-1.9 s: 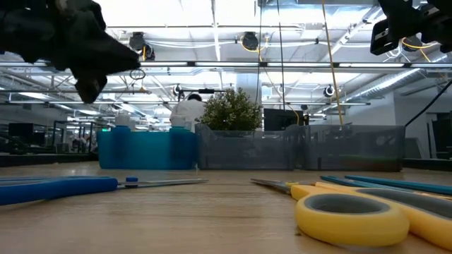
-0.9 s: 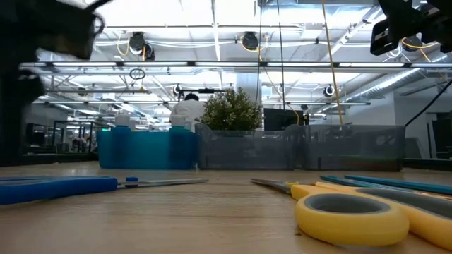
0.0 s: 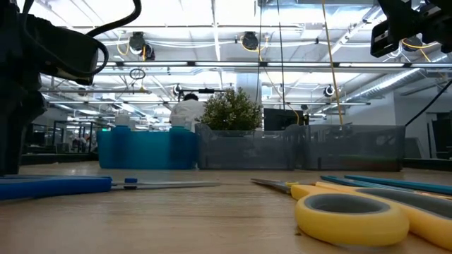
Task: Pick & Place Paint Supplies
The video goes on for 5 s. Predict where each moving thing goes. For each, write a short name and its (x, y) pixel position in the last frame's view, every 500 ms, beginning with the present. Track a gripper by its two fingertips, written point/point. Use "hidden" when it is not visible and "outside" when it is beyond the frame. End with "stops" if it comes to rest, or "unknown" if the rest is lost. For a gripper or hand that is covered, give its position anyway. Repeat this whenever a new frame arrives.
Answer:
blue-handled scissors: (71, 186) (74, 181) (60, 95) hidden (117, 1) (115, 4) (114, 6) (118, 8) (123, 7) (161, 4) (204, 10)
robot's left gripper: (17, 189)/(2, 193) (37, 185)/(35, 185) (76, 127)/(75, 127) (122, 14)/(120, 12) outside outside (124, 2)/(122, 0) (127, 7)/(126, 5) (129, 9)/(128, 7) outside (209, 18)/(210, 17)
robot's right gripper: outside outside outside/(380, 0) outside/(380, 0) outside/(373, 7) (384, 4)/(366, 19) stops

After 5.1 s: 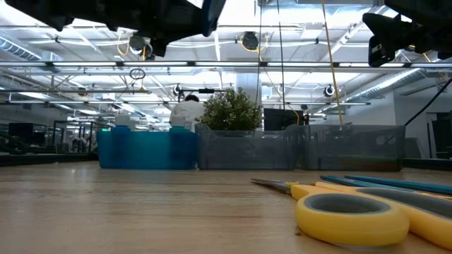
blue-handled scissors: (213, 11) (225, 51) (223, 54) (220, 61) (217, 69) (212, 76) (205, 83) (226, 16) (229, 13) (226, 30) (230, 28)
robot's left gripper: (215, 21)/(215, 19) (208, 68)/(208, 68) (199, 74)/(199, 74) (198, 75)/(199, 74) (193, 82)/(194, 82) (190, 86)/(191, 86) (180, 98)/(180, 99) (208, 43)/(209, 43) (209, 30)/(210, 30) (215, 38)/(216, 38) (210, 38)/(212, 37)
robot's right gripper: (384, 7)/(366, 21) (361, 34)/(351, 47) (346, 18)/(333, 42) (303, 19)/(296, 41) (272, 21)/(271, 46) (270, 42)/(271, 60) (279, 27)/(273, 51) (274, 31)/(268, 50) (254, 8)/(255, 23) (223, 23)/(230, 41) (231, 16)/(233, 19)

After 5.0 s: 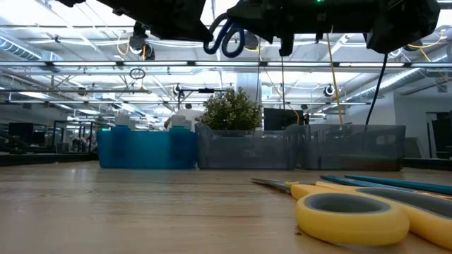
blue-handled scissors: (230, 28) (283, 54) (336, 79) (326, 93) (311, 90) (313, 92) (310, 92) (294, 89) (270, 78) (278, 48) (277, 1)
robot's left gripper: (210, 38)/(212, 37) (220, 40)/(224, 38) (251, 13)/(254, 3) outside (263, 21)/outside (275, 37)/(280, 9) (278, 26)/(278, 21) (258, 21)/(259, 21) (240, 19)/(240, 19) (230, 5)/(230, 5) outside
robot's right gripper: (231, 16)/(233, 19) (244, 22)/(244, 23) (319, 70)/(318, 72) (314, 93)/(312, 95) (300, 89)/(298, 91) (302, 91)/(300, 93) (302, 92)/(301, 94) (330, 94)/(325, 101) (335, 50)/(330, 57) (348, 35)/(345, 41) (338, 4)/(331, 9)

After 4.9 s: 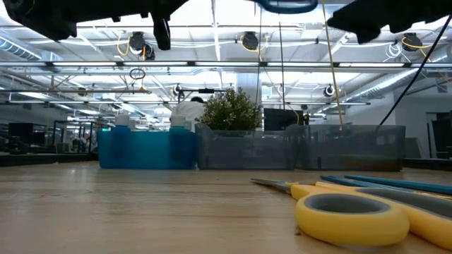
blue-handled scissors: (277, 1) (277, 0) (277, 1) (274, 3) (272, 4) (272, 4) (279, 4) (299, 14) (323, 48) (348, 86) (361, 108)
robot's right gripper: (334, 13)/(329, 19) outside outside/(289, 6) outside/(287, 1) outside/(273, 4) outside outside (304, 8)/(303, 10) (331, 41)/(331, 42) (355, 83)/(356, 84) (374, 97)/(374, 98)

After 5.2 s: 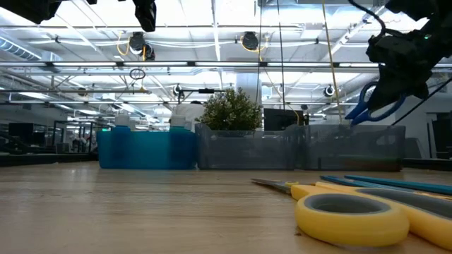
blue-handled scissors: (362, 114) (357, 124) (352, 135) (352, 143) (357, 144) (358, 144) (358, 145) (356, 151) (353, 159) stops
robot's right gripper: (371, 101)/(372, 101) (352, 108)/(353, 108) (357, 125)/(358, 126) (348, 118)/(352, 122) (342, 113)/(344, 116) (351, 97)/(349, 100) (363, 110)/(363, 110) (371, 122)/(371, 122) (345, 112)/(345, 112) (314, 60)/(314, 60) (315, 21)/(315, 21)

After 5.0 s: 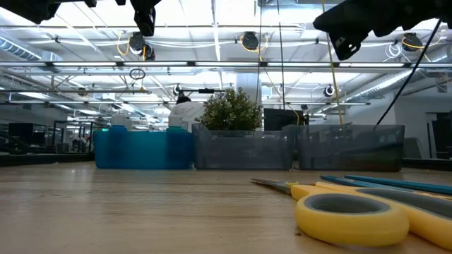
yellow-handled scissors: (364, 210) (364, 210) (364, 210) (364, 210) (362, 210) (337, 207) (242, 199) (184, 190) stops
robot's left gripper: outside outside outside (323, 26)/outside (331, 155)/(330, 179) (288, 198)/(279, 223) (216, 178)/(191, 187) (157, 169)/(139, 182) (167, 161)/(151, 170) (263, 107)/(272, 85) (270, 132)/(270, 132)
robot's right gripper: (315, 21)/(315, 21) outside outside outside outside outside outside outside stops

